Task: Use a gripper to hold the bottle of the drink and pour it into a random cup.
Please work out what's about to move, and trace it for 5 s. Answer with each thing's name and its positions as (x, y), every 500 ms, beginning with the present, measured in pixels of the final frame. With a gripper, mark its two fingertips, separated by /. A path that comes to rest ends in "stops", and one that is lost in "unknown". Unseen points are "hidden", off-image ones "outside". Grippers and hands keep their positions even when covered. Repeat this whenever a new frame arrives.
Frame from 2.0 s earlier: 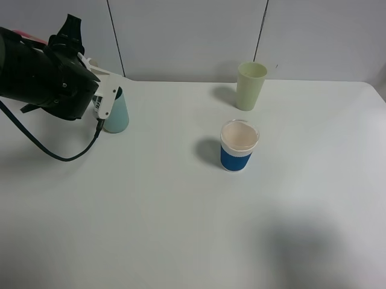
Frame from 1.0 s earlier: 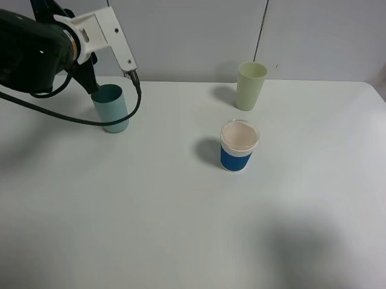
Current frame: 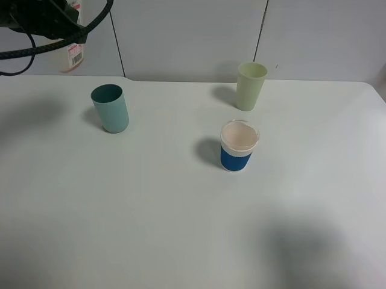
translucent plastic drink bottle: (63, 29) (74, 49) (81, 85) (82, 128) (89, 148) (102, 155) (115, 162) stops
black two-finger gripper: (79, 12)/(53, 4) (89, 40)/(60, 28) (94, 79)/(65, 65) (94, 123)/(69, 109) (100, 144)/(76, 130) (113, 151)/(89, 137) (124, 157)/(101, 143) (132, 161)/(92, 136) (134, 154)/(94, 124) (125, 143)/(83, 117) (105, 108)/(56, 96)

